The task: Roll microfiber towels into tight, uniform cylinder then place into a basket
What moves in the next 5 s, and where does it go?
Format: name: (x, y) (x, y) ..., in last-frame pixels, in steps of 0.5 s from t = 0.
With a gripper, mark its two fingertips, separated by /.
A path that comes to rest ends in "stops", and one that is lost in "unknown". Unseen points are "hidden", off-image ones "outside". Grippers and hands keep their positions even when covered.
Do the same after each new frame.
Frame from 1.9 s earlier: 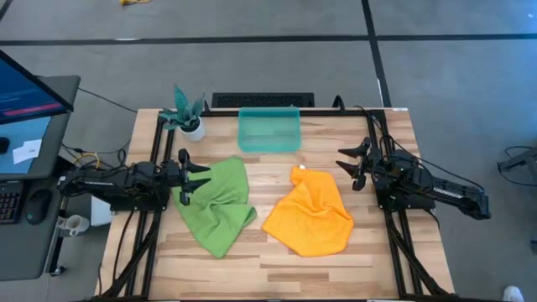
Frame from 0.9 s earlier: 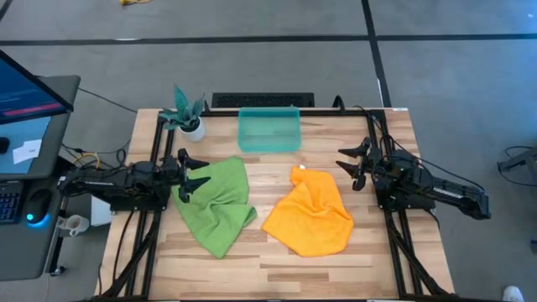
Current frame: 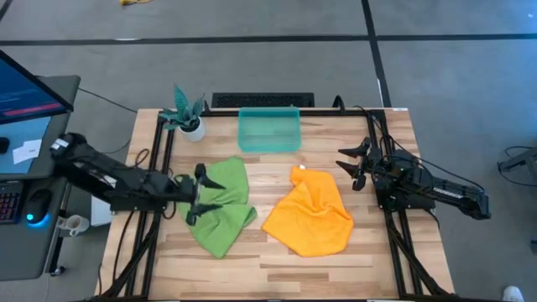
robot's left gripper: (227, 190)/(224, 207) (236, 219)/(234, 237) (233, 243)/(233, 258) (228, 246)/(229, 260) (223, 244)/(226, 257) (221, 244)/(224, 255) (223, 257)/(223, 257) (218, 251)/(218, 251) (206, 242)/(206, 242) (196, 236)/(196, 236) (197, 236)/(197, 237)
robot's right gripper: (336, 162)/(338, 151) (336, 162)/(338, 151) (336, 162)/(338, 151) (336, 162)/(338, 151) (336, 162)/(338, 151) (336, 162)/(338, 151) (335, 162)/(338, 150) (335, 161)/(338, 150) (337, 160)/(338, 150) (342, 159)/(342, 149) (346, 175)/(341, 163)

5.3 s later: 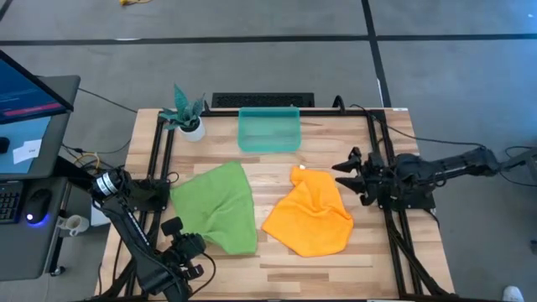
robot's left gripper: (196, 237)/(196, 237) (195, 238)/(195, 238) (195, 238)/(195, 238) (202, 232)/(202, 232) (211, 225)/(211, 225) (216, 218)/(217, 219) (224, 208)/(224, 208) (226, 201)/(226, 201) (225, 195)/(225, 195) stops
robot's right gripper: (335, 180)/(332, 168) (315, 205)/(312, 192) (295, 235)/(292, 221) (270, 245)/(267, 230) (249, 246)/(248, 232) (246, 252)/(244, 238) (244, 243)/(244, 230) (243, 242)/(244, 230) (245, 241)/(247, 229) (250, 240)/(252, 229) (256, 237)/(256, 235)

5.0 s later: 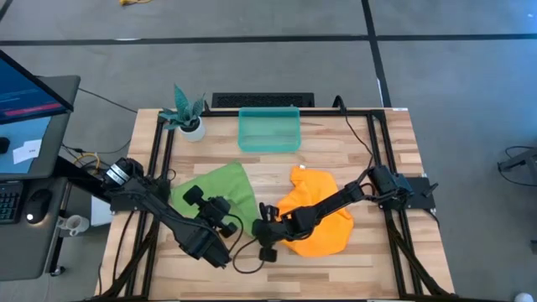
green microfiber towel: (220, 200) (225, 203) (236, 208) (249, 204) (259, 195) (262, 195) (248, 184) (241, 159) (244, 161) (251, 194) (253, 210)
robot's left gripper: (222, 197)/(222, 197) (213, 208)/(213, 208) (216, 221)/(216, 221) (229, 208)/(229, 208) (233, 197)/(233, 197) (230, 196)/(230, 196) (217, 170)/(217, 170) (203, 126)/(203, 126) (202, 161)/(202, 161) (208, 207)/(208, 207) (212, 238)/(213, 238)
robot's right gripper: (256, 237)/(256, 235) (264, 230)/(264, 229) (272, 215)/(271, 213) (286, 185)/(286, 184) (291, 160)/(292, 158) (296, 195)/(295, 194) (289, 176)/(289, 175) (281, 134)/(282, 132) (282, 172)/(282, 170) (286, 214)/(286, 213) (292, 241)/(292, 240)

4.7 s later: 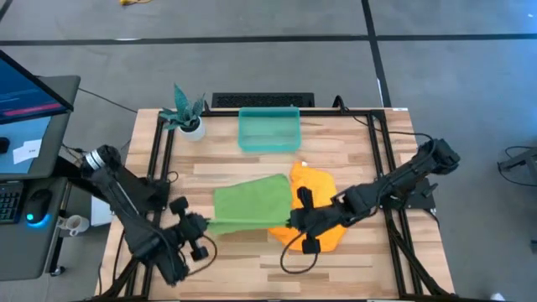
green microfiber towel: (253, 206) (254, 213) (255, 220) stops
robot's left gripper: (208, 220)/(208, 220) (217, 246)/(217, 246) (222, 250)/(222, 250) (225, 228)/(225, 228) (223, 219)/(223, 219) (220, 245)/(220, 245) (219, 221)/(219, 221) (216, 223)/(216, 223) (220, 241)/(220, 241) (217, 234)/(217, 234) (219, 221)/(219, 222)
robot's right gripper: (289, 227)/(289, 226) (298, 253)/(298, 252) (299, 252)/(299, 251) (294, 214)/(294, 213) (293, 204)/(293, 203) (296, 232)/(296, 231) (291, 206)/(291, 205) (289, 213)/(289, 212) (298, 235)/(298, 233) (297, 226)/(297, 225) (295, 218)/(295, 217)

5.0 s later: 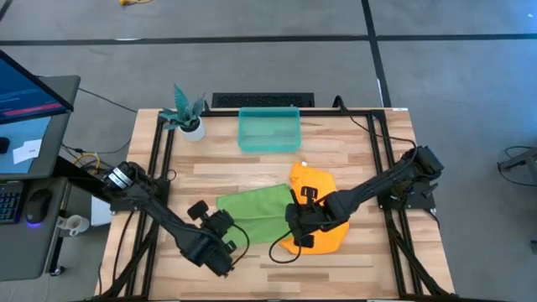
green microfiber towel: (256, 217) (256, 215) (256, 214) (256, 213) (257, 212) (258, 211) (258, 210) (258, 209) (258, 209) (244, 204) (235, 201)
orange microfiber towel: (306, 212) (306, 212) (306, 212) (306, 212) (306, 212) (306, 212) (306, 212) (306, 212) (306, 212) (311, 195) (319, 180)
robot's left gripper: (219, 221)/(219, 221) (219, 212)/(219, 212) (219, 211)/(219, 211) (216, 209)/(218, 211) (205, 204)/(209, 209) (204, 202)/(208, 207) (206, 199)/(210, 204) (224, 216)/(227, 222) (247, 224)/(249, 230) (230, 222)/(232, 227) (221, 215)/(223, 221)
robot's right gripper: (294, 218)/(295, 217) (291, 208)/(292, 207) (289, 206)/(289, 205) (288, 201)/(288, 200) (285, 193)/(285, 191) (284, 193)/(286, 184) (291, 188)/(294, 177) (311, 194)/(313, 185) (312, 206)/(314, 198) (315, 182)/(318, 177) (327, 160)/(331, 156)

